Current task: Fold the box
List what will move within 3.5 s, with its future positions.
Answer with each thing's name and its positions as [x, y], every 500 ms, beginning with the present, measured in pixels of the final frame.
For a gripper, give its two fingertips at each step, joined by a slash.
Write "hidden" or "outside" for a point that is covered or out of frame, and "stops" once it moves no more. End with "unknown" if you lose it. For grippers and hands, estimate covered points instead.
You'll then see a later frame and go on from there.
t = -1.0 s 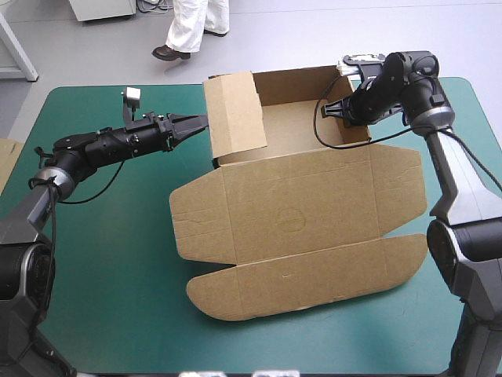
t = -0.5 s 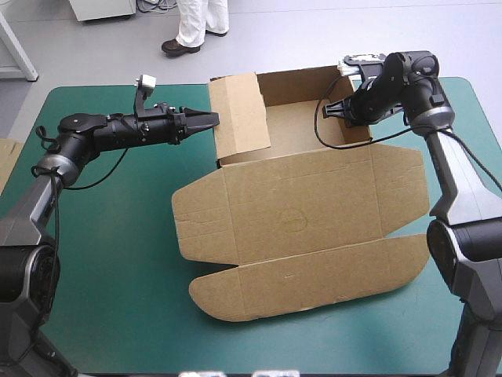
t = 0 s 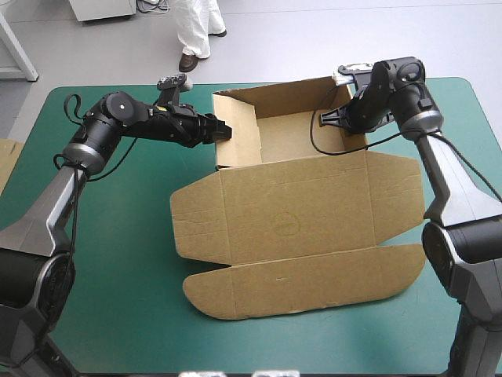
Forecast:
brown cardboard box: [294, 199] [270, 216] [255, 229] [254, 232] [258, 232] stops
left gripper: [229, 137]/[227, 130] [199, 152]/[206, 147] [189, 162]/[197, 158] [189, 167]/[199, 164] [190, 171]/[204, 168] [188, 167]/[209, 167] [181, 148]/[208, 148] [175, 170]/[201, 171]
right gripper: [344, 133]/[351, 130] [321, 150]/[328, 147] [309, 165]/[316, 163] [303, 168]/[314, 165] [298, 166]/[315, 162] [288, 153]/[316, 148] [290, 130]/[321, 126] [298, 136]/[328, 130]

